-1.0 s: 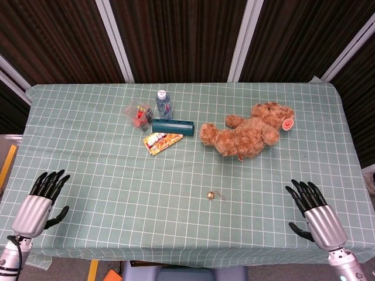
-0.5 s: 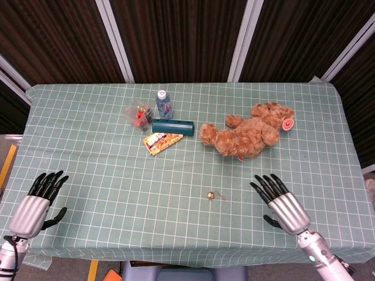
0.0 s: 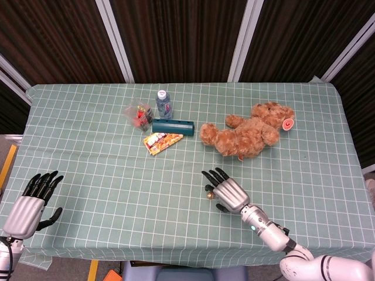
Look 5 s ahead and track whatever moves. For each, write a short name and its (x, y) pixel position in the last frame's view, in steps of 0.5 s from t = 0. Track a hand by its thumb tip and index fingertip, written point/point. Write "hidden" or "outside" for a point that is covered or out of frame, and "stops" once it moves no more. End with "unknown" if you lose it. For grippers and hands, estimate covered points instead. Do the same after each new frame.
small golden bell with string: (210, 196) (210, 196) (210, 196) (210, 196) (210, 196) (209, 196) (208, 190) (202, 197) (208, 196) (204, 197) (204, 197)
left robot hand: (61, 208)/(63, 177) (62, 208)/(63, 177) (62, 209)/(64, 177) (62, 208)/(64, 176) (61, 208)/(63, 176) (60, 208)/(62, 176) (52, 204)/(50, 172) (51, 205)/(50, 173) (53, 207)/(53, 174) stops
right robot hand: (217, 205)/(207, 189) (212, 198)/(205, 189) (214, 197)/(210, 190) (213, 197)/(209, 190) (212, 197)/(207, 190) (210, 197)/(207, 190) (210, 191)/(209, 186) (204, 198)/(203, 193) (208, 197)/(206, 192) (207, 197)/(203, 190) (209, 195)/(197, 178)

